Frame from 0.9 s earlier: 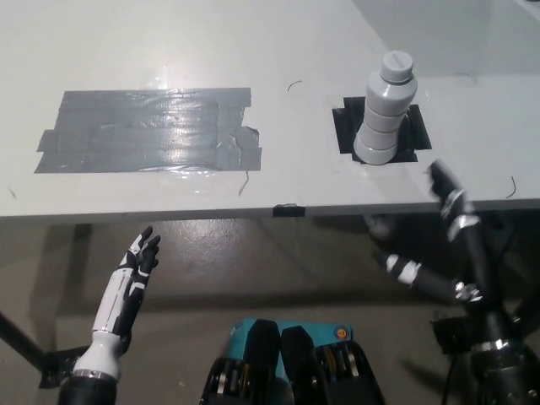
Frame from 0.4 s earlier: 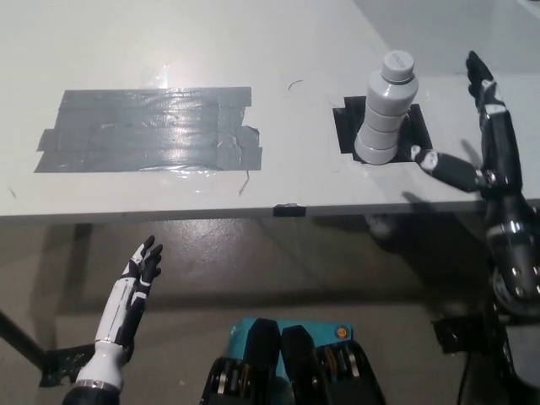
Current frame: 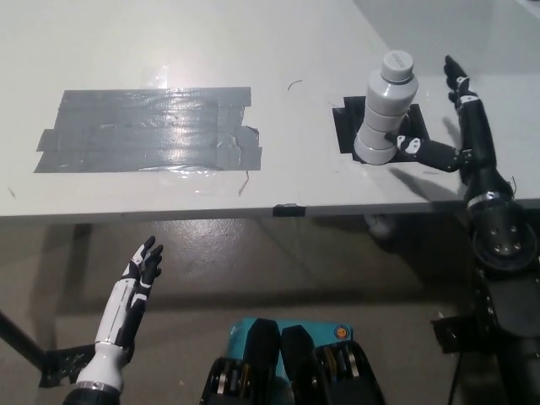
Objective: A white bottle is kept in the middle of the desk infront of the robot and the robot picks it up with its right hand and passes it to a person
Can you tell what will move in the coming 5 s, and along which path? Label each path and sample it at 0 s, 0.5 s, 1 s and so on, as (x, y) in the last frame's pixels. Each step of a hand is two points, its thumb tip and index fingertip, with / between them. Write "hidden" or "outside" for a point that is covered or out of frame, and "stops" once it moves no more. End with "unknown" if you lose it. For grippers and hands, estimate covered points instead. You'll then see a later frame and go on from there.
white plastic bottle: (386, 110) (386, 110) (384, 108) (389, 90) (377, 76) (324, 53) (318, 68) (302, 73) (291, 16) hidden hidden
left robot hand: (159, 256)/(154, 236) (159, 256)/(154, 237) (165, 264)/(156, 236) (168, 264)/(157, 235) (170, 263)/(156, 233) (173, 262)/(157, 232) (175, 262)/(158, 230) (176, 263)/(158, 231) stops
right robot hand: (386, 136)/(448, 57) (368, 149)/(417, 80) (357, 146)/(394, 97) (365, 112)/(388, 89) (354, 91)/(374, 78) (302, 69)/(320, 51) (300, 83)/(316, 68) (284, 93)/(301, 74) (267, 125)/(296, 72) (282, 149)/(318, 73) (325, 215)/(368, 134)

